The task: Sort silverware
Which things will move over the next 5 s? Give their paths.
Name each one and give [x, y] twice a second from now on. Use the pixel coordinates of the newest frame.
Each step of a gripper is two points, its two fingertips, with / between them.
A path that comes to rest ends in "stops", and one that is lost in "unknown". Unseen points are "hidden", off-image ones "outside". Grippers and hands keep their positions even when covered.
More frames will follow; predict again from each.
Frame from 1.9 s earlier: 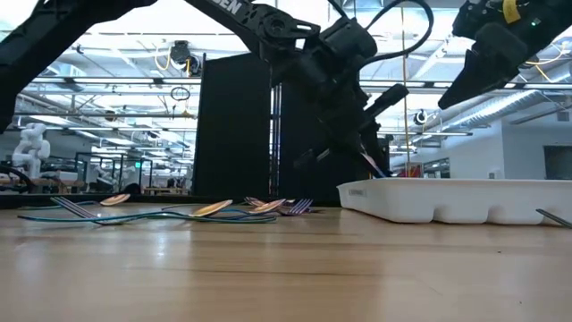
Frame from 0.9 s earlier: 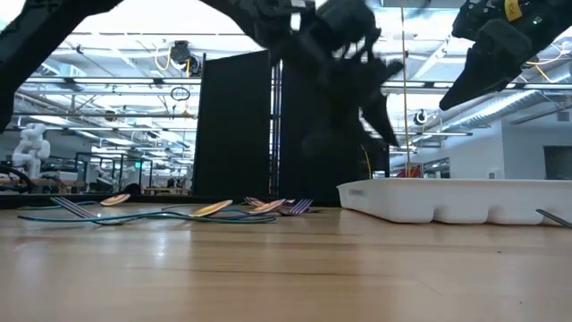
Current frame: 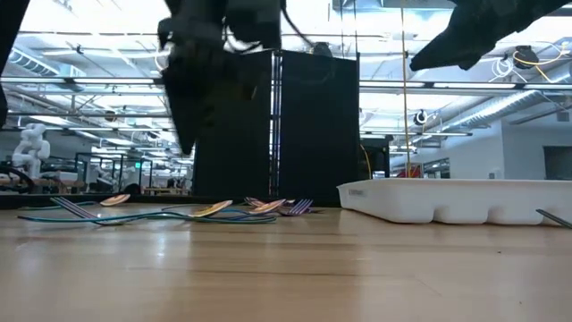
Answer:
iridescent spoon: [132, 215] [132, 215] [132, 215] [132, 215] [133, 215] [173, 200] [268, 157] [363, 107] [408, 140] [414, 168] hidden
iridescent fork: [159, 216] [159, 216] [159, 216] [159, 216] [161, 216] [167, 217] [172, 217] stops
robot's left gripper: [182, 157]/[181, 151] [176, 186]/[179, 185] [179, 188]/[186, 188] [165, 217]/[171, 220] [164, 225]/[167, 227] [197, 216]/[197, 216] [274, 155]/[275, 155] [369, 110]/[370, 109] [406, 142]/[407, 141] [412, 167]/[412, 167] [413, 168]/[416, 164]
robot's right gripper: [414, 62]/[413, 66] [408, 50]/[407, 54] [413, 50]/[410, 54] [413, 49]/[410, 54] [413, 49]/[410, 54] [413, 49]/[410, 54] [414, 51]/[411, 56] [429, 48]/[426, 53] [436, 37]/[433, 43] stops

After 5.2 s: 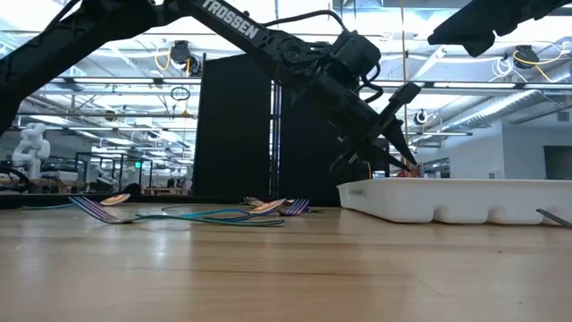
iridescent spoon: [280, 207] [280, 207] [280, 207] [280, 207] [280, 207] [280, 207] [278, 207] [272, 207] [266, 207] [269, 200] [297, 169]
robot's left gripper: [411, 169]/[416, 163] [414, 148]/[420, 142] [322, 103]/[326, 99] [212, 109]/[213, 109] [277, 152]/[278, 153] [276, 194]/[274, 195] [278, 204]/[275, 206] [258, 210]/[254, 210] [260, 210]/[257, 211] [234, 206]/[234, 206] [237, 174]/[237, 174]
robot's right gripper: [435, 34]/[432, 40] [436, 37]/[432, 42] [440, 48]/[436, 54] [432, 57]/[429, 62] [432, 67]/[429, 71] [435, 73]/[431, 75] [443, 88]/[440, 92] [443, 93]/[440, 96] [442, 91]/[439, 95] [441, 90]/[438, 94] [439, 87]/[436, 91]

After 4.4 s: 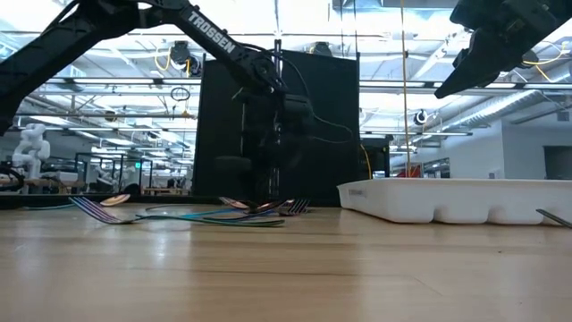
iridescent spoon: [263, 207] [292, 176] [321, 145] [360, 137] [415, 164] [420, 176] [429, 178] [439, 180] [450, 179] hidden hidden
robot's left gripper: [248, 209]/[247, 209] [229, 182]/[229, 182] [282, 141]/[282, 141] [364, 119]/[364, 119] [410, 160]/[410, 160] [413, 171]/[413, 171] [418, 170]/[417, 172] [418, 170]/[415, 173] [419, 169]/[416, 172] [428, 148]/[426, 152] [329, 134]/[327, 134]
robot's right gripper: [441, 91]/[438, 94] [439, 87]/[436, 91] [438, 87]/[435, 91] [439, 86]/[436, 90] [443, 76]/[440, 80] [443, 77]/[440, 81] [444, 78]/[441, 82] [444, 78]/[441, 83] stops

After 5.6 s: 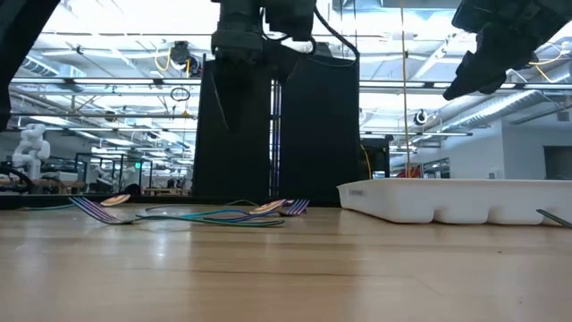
iridescent spoon: [80, 204] [80, 204] [80, 204] [80, 204] [80, 204] [80, 204] [84, 205] [157, 173] [245, 126] [352, 108] [416, 142]
robot's left gripper: [232, 134]/[231, 133] [185, 112]/[187, 113] [120, 162]/[123, 162] [87, 188]/[90, 188] [90, 190]/[100, 192] [82, 207]/[93, 210] [92, 208]/[93, 208] [135, 187]/[135, 187] [251, 125]/[251, 125] [351, 102]/[351, 102] [423, 142]/[423, 142]
robot's right gripper: [452, 90]/[448, 96] [477, 103]/[470, 109] [468, 89]/[461, 97] [467, 88]/[459, 95] [467, 88]/[459, 95] [466, 87]/[458, 94] [466, 86]/[458, 93] [466, 86]/[458, 93] [465, 84]/[457, 92] [463, 83]/[456, 90] [471, 66]/[463, 75]

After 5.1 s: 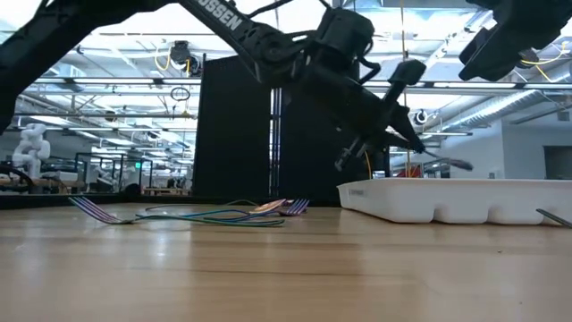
iridescent spoon: [426, 151] [421, 162] [419, 164] [427, 182] hidden hidden hidden hidden hidden hidden hidden
iridescent spoon: [217, 212] [217, 212] [217, 212] [217, 212] [217, 212] [217, 212] [217, 212] [217, 212] [217, 212] [217, 212] [238, 182]
robot's left gripper: [423, 148]/[423, 148] [418, 157]/[418, 157] [418, 157]/[418, 157] [411, 162]/[420, 152] [413, 125]/[422, 114] [320, 75]/[329, 69] [214, 124]/[214, 126] [227, 178]/[230, 177] [233, 213]/[236, 213] [230, 223]/[233, 224] [236, 226]/[236, 226]
robot's right gripper: [474, 68]/[465, 76] [471, 64]/[463, 73] [470, 62]/[461, 70] [471, 62]/[462, 71] [472, 63]/[463, 72] [444, 61]/[437, 68] [351, 84]/[350, 88] [332, 105]/[334, 108] [332, 130]/[334, 132] [336, 140]/[337, 142] [343, 145]/[344, 146]

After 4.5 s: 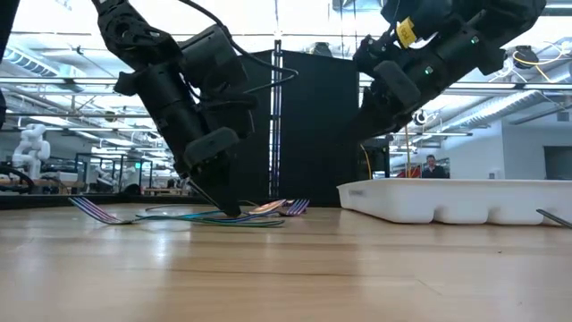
iridescent spoon: [217, 212] [238, 182] [259, 152] [299, 103] [365, 97] [411, 123] [412, 161] [410, 160] [408, 159] hidden hidden
robot's left gripper: [230, 223]/[233, 224] [236, 226]/[236, 226] [261, 160]/[262, 160] [311, 107]/[312, 105] [370, 99]/[370, 98] [412, 122]/[413, 121] [410, 157]/[410, 156] [411, 156]/[413, 154] [410, 157]/[412, 154] [409, 156]/[415, 148] [409, 145]/[417, 134]
robot's right gripper: [336, 140]/[337, 142] [343, 145]/[344, 146] [384, 128]/[383, 130] [422, 118]/[420, 120] [443, 114]/[441, 116] [457, 97]/[454, 101] [456, 93]/[453, 97] [452, 90]/[449, 94] stops

